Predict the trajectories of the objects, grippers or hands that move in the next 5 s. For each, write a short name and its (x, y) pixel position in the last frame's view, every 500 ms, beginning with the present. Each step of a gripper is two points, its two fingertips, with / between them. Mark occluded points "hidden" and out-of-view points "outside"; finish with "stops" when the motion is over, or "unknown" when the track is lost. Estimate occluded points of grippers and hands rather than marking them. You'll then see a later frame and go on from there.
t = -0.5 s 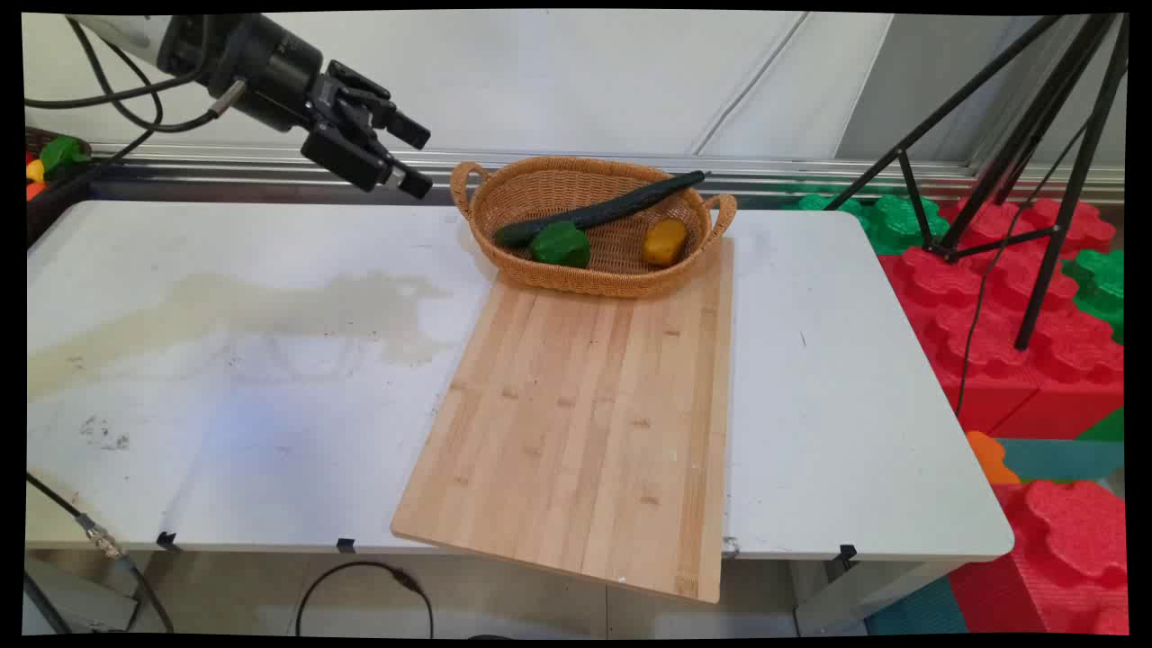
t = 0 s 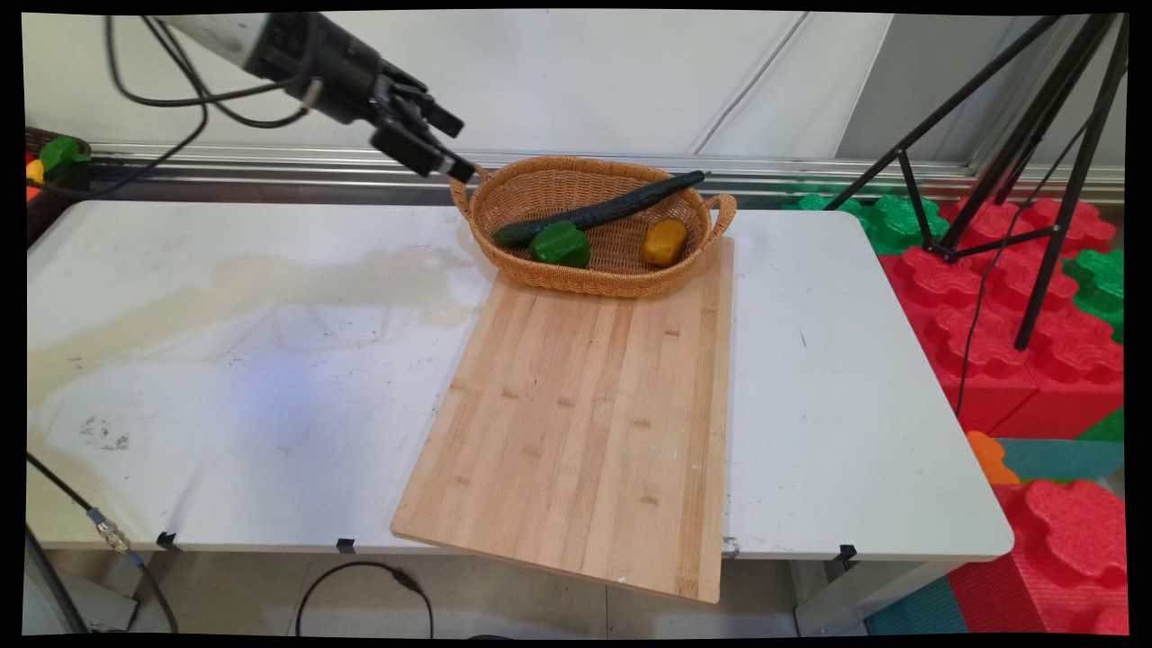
dark green cucumber: (596, 212) (596, 212) (596, 212) (596, 212) (596, 212) (596, 212) (596, 211) (595, 207) (594, 202) (588, 189) (575, 167)
black robot gripper: (470, 175)/(459, 128) (509, 190)/(495, 145) (547, 205)/(532, 162) (574, 215)/(559, 173) (588, 219)/(573, 178) (593, 223)/(581, 184) (595, 225)/(585, 189) (594, 219)/(586, 189) (593, 212)/(586, 189) (585, 199)/(580, 179) (568, 178)/(565, 157)

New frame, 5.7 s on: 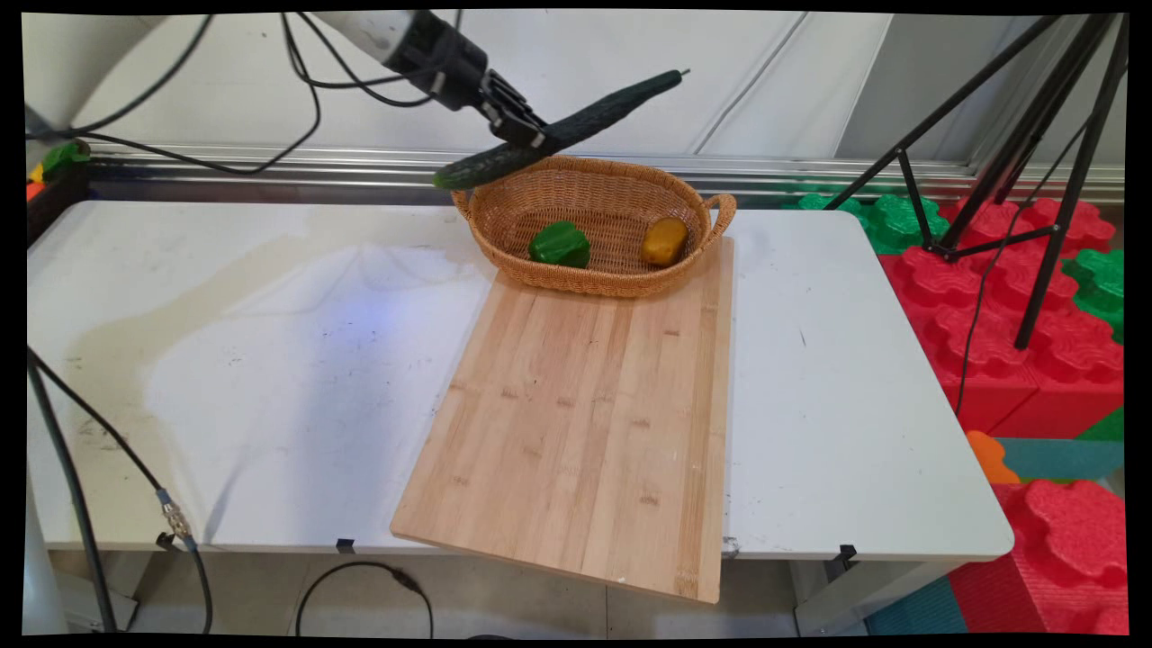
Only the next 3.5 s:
dark green cucumber: (556, 135) (535, 173) (513, 212) (502, 262) (520, 329) (536, 382) (545, 411) (551, 430)
black robot gripper: (544, 148)/(544, 124) (523, 187)/(523, 162) (502, 226)/(502, 200) (490, 276)/(491, 248) (507, 344)/(512, 316) (525, 398)/(531, 369) (536, 428)/(541, 399) (544, 446)/(547, 418)

